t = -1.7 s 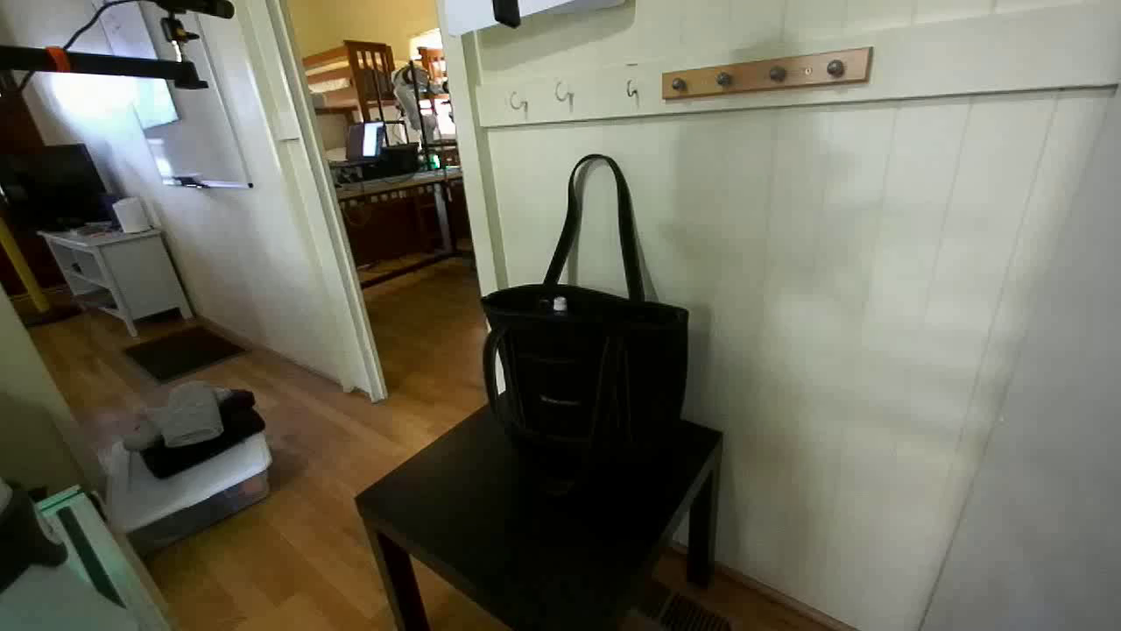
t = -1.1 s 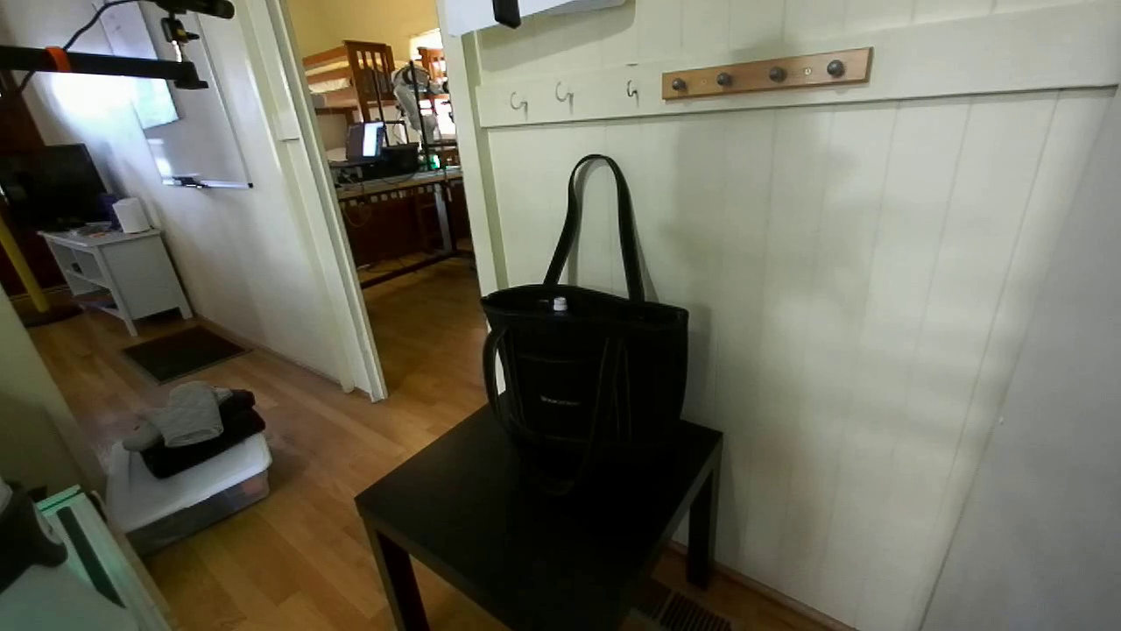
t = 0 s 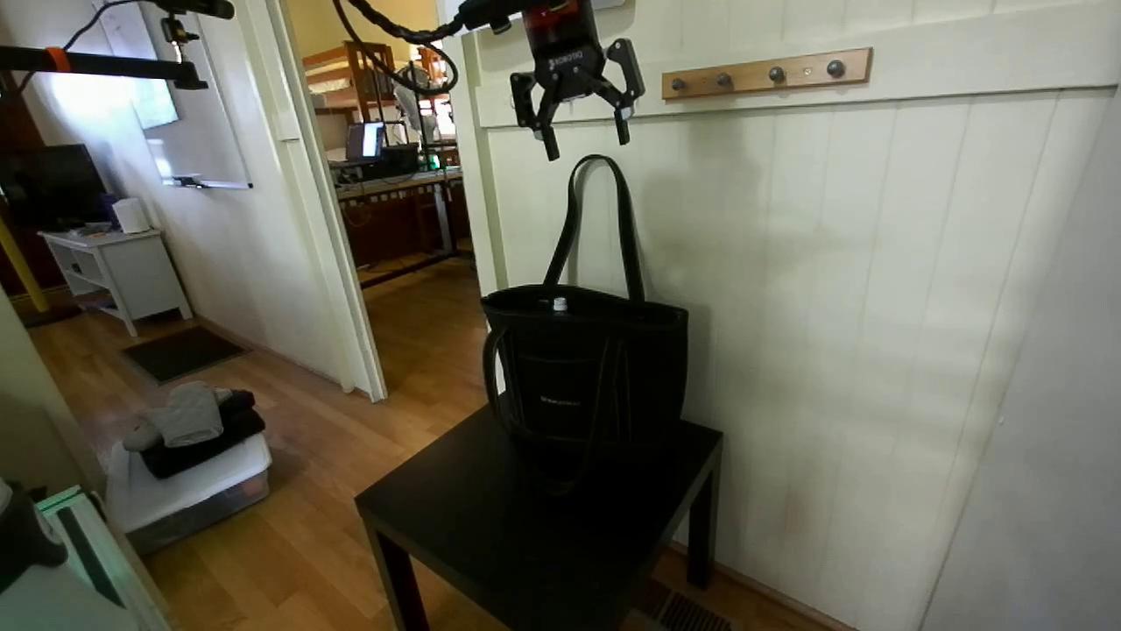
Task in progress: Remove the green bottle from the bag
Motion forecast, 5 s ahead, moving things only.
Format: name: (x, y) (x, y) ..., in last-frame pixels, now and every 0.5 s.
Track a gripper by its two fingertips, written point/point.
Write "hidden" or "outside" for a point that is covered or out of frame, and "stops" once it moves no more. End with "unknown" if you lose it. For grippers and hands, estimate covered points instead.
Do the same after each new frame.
gripper: (624, 143)/(559, 159) (626, 138)/(560, 154) (610, 189)/(550, 191) (610, 227)/(557, 225) (608, 234)/(556, 232) (603, 240)/(552, 238) (581, 266)/(535, 262) (575, 280)/(533, 277) (577, 280)/(535, 278) (574, 289)/(534, 287) (573, 299)/(535, 297)

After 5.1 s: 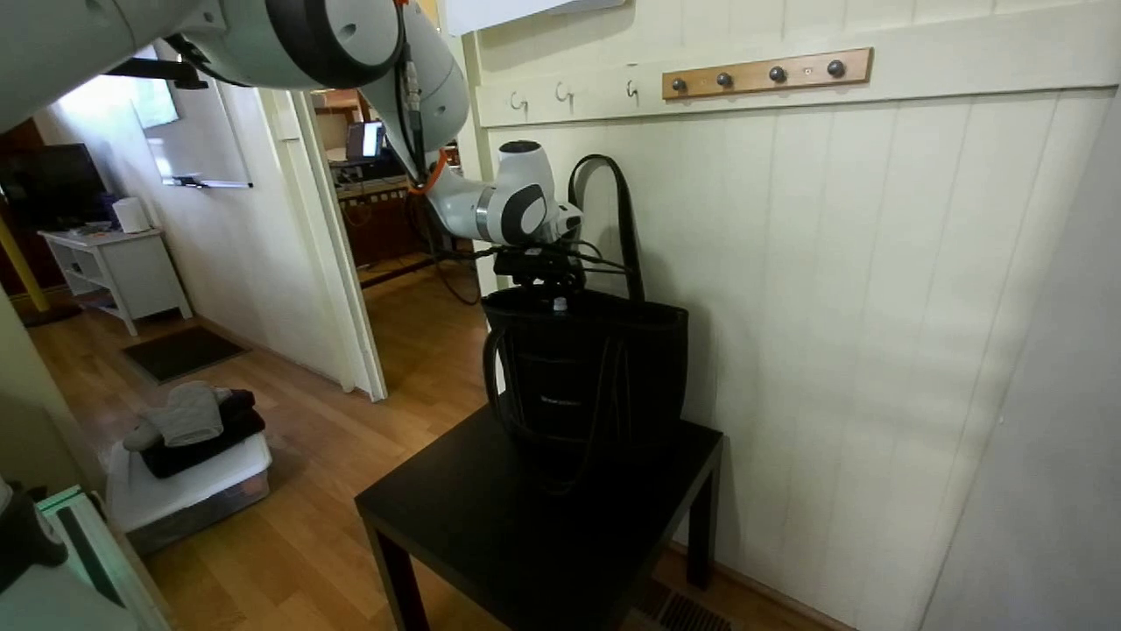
gripper: (574, 299)/(536, 297) (574, 300)/(537, 298) (576, 301)/(541, 299) (574, 303)/(550, 302) (582, 303)/(547, 303) (572, 312)/(554, 312) (572, 312)/(558, 312) (572, 312)/(557, 312) (575, 310)/(554, 310) (573, 308)/(559, 309) (567, 292)/(553, 293)

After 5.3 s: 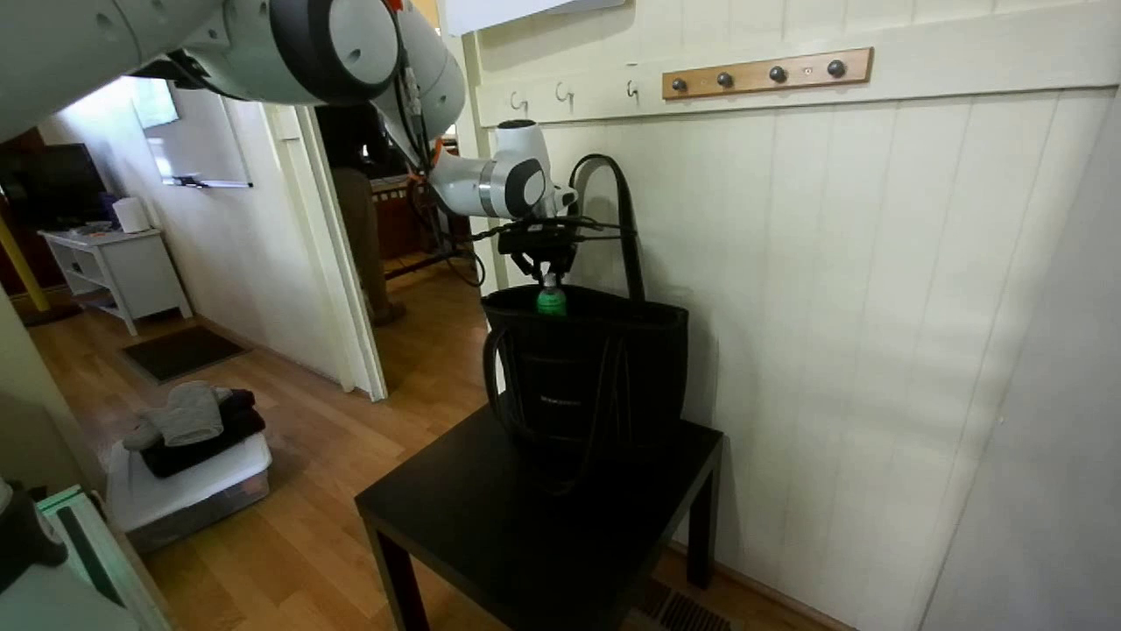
green bottle with white cap: (554, 321) (549, 302) (555, 279) (560, 255) (543, 248) (523, 255) (493, 278) (468, 315) (454, 358) (485, 386) (504, 398)
gripper: (560, 285)/(545, 286) (553, 263)/(537, 265) (555, 238)/(539, 241) (559, 204)/(543, 209) (530, 203)/(514, 208) (517, 203)/(502, 206) (492, 230)/(477, 228) (459, 275)/(445, 270) (442, 317)/(429, 310) (493, 345)/(479, 338) (517, 353)/(501, 348)

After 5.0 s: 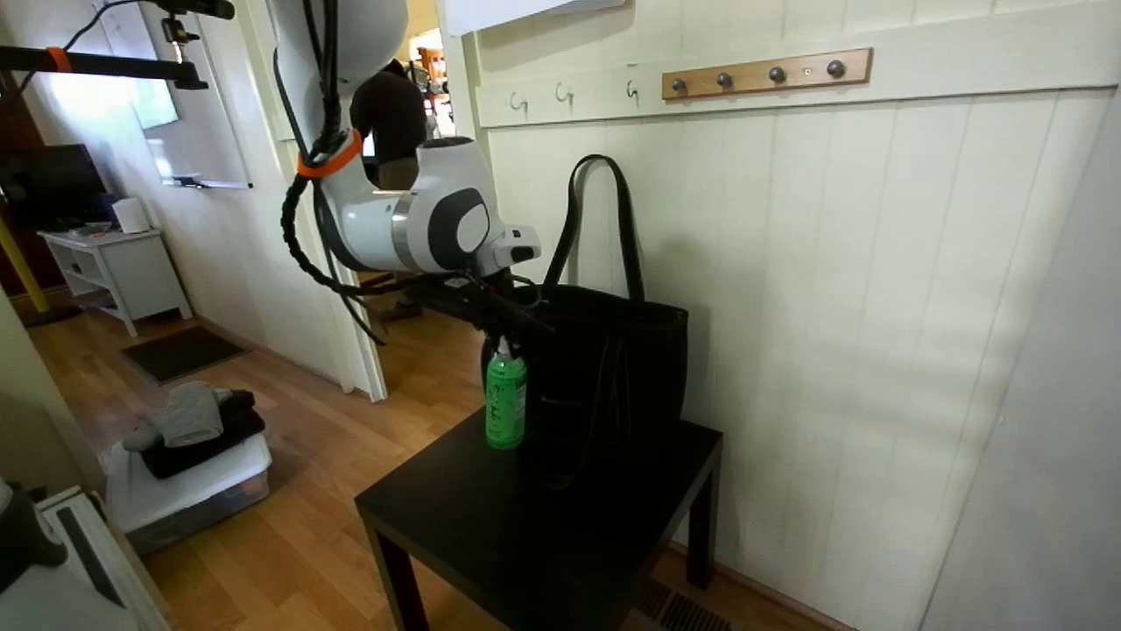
green bottle with white cap: (504, 398) (501, 423) (514, 426) (528, 429) (524, 441) (522, 458) (528, 464) (539, 461) stops
gripper: (517, 353)/(501, 348) (514, 375)/(498, 370) (536, 385)/(519, 381) (538, 384)/(522, 380) (533, 397)/(517, 392) (527, 418)/(511, 412) (543, 423)/(527, 417) (550, 419)/(534, 414) (557, 419)/(524, 410) (562, 401)/(522, 391) (547, 385)/(505, 374)

